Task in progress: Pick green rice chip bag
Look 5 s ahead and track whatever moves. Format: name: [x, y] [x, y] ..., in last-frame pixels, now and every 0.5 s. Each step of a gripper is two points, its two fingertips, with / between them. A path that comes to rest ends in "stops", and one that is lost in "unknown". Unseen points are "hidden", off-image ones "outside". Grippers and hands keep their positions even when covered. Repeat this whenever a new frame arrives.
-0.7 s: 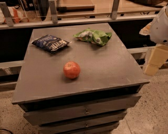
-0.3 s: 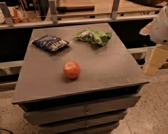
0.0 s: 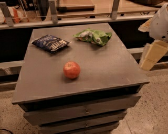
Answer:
robot gripper: [142, 71]/[139, 29] [133, 58]/[137, 23] [125, 51]/[133, 21] [118, 46]/[128, 20] [114, 44]/[125, 20] [111, 44]/[124, 21] [108, 44]/[123, 22] [107, 45]/[122, 25] [107, 46]/[120, 27] [105, 46]/[118, 27] [102, 45]/[114, 27]

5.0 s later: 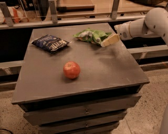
green rice chip bag: [93, 37] [93, 37] [93, 37] [93, 37] [92, 36] [94, 35] [94, 35] [93, 33] [91, 30] [89, 27] [87, 24]
robot gripper: [102, 45]/[114, 27] [100, 45]/[112, 27] [99, 46]/[109, 28] [98, 44]/[106, 30] [98, 43]/[103, 32] [99, 39]/[102, 33] [99, 38]/[102, 33] [98, 37]/[101, 31] [95, 31]/[98, 26] [93, 26]/[95, 21] [90, 21]/[92, 17]

